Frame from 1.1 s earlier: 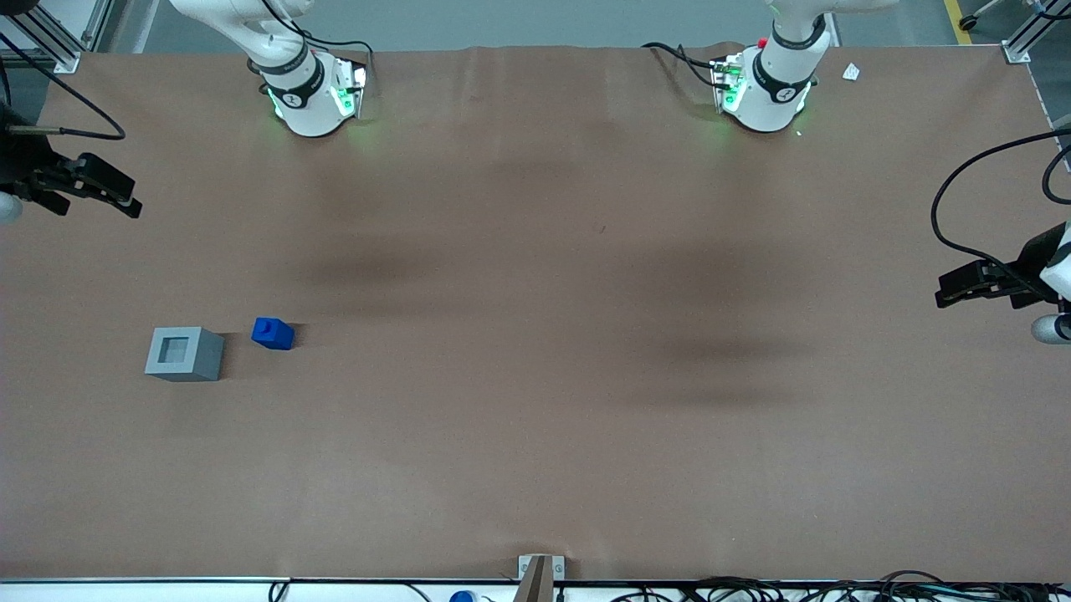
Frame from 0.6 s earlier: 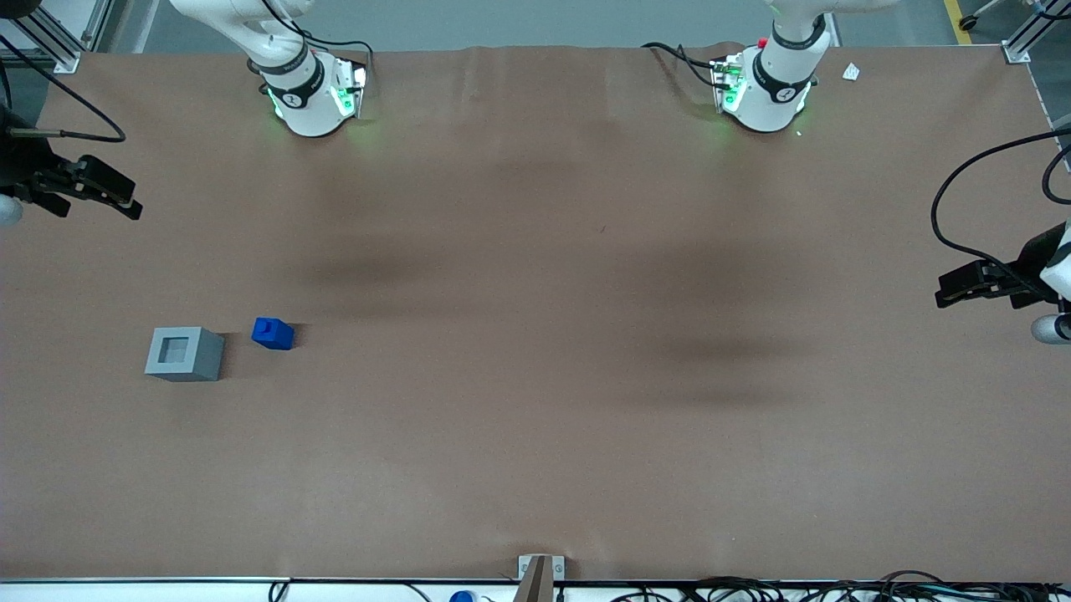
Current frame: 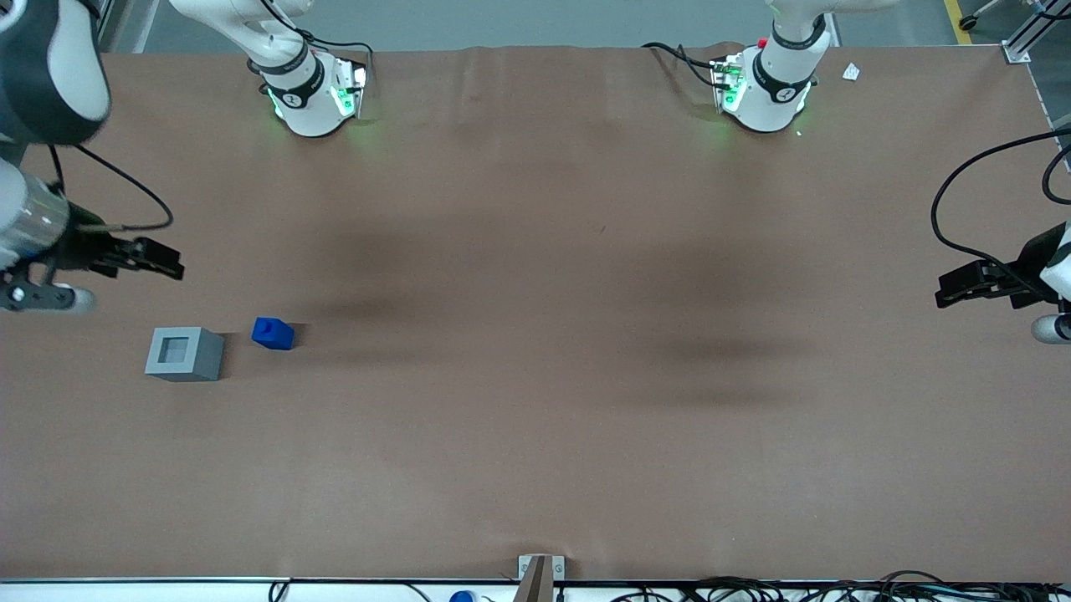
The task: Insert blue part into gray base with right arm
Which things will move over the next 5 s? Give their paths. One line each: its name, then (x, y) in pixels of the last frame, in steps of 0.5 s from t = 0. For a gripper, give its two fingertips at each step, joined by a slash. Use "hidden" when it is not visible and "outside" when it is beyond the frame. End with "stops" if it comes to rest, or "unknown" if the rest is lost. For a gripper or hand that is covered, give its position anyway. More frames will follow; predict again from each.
blue block part: (273, 333) (273, 333) (273, 333) (262, 333) (236, 334) (211, 334) (184, 342) (161, 349) stops
gripper: (120, 272)/(179, 274) (194, 323)/(242, 324) (235, 335)/(271, 336) (248, 338)/(281, 339) (254, 334)/(277, 335) (192, 338)/(218, 341) (152, 352)/(178, 356) (141, 355)/(167, 356) stops

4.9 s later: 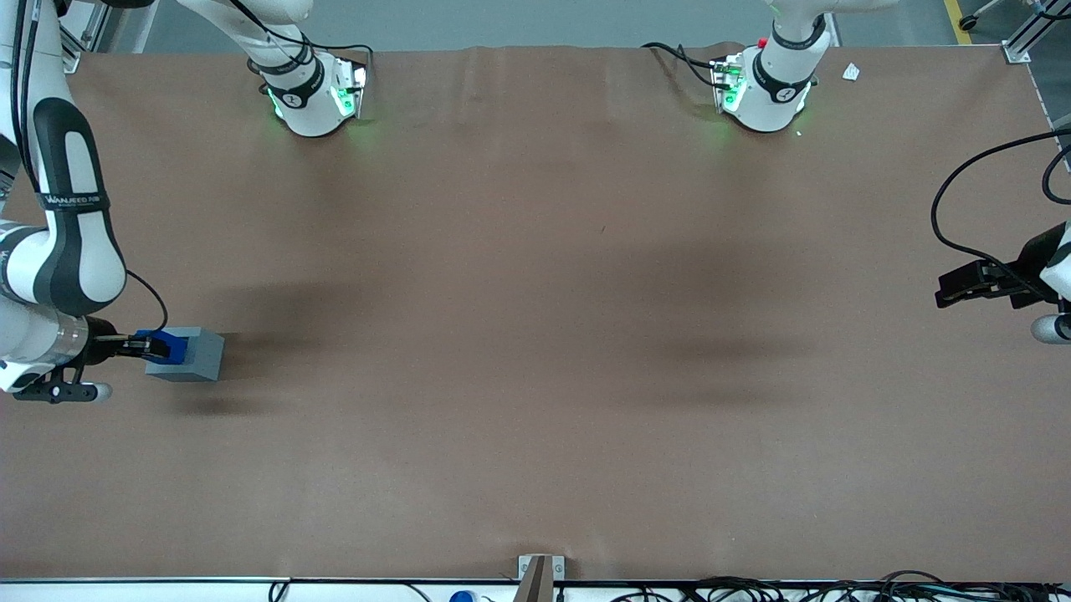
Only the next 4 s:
gripper: (141, 352)/(166, 353) (143, 352)/(168, 353) (144, 352)/(169, 352) (142, 351)/(167, 352) (146, 350)/(170, 351) (134, 349)/(179, 350) (86, 302)/(139, 302) (75, 219)/(140, 220) (70, 172)/(137, 171)

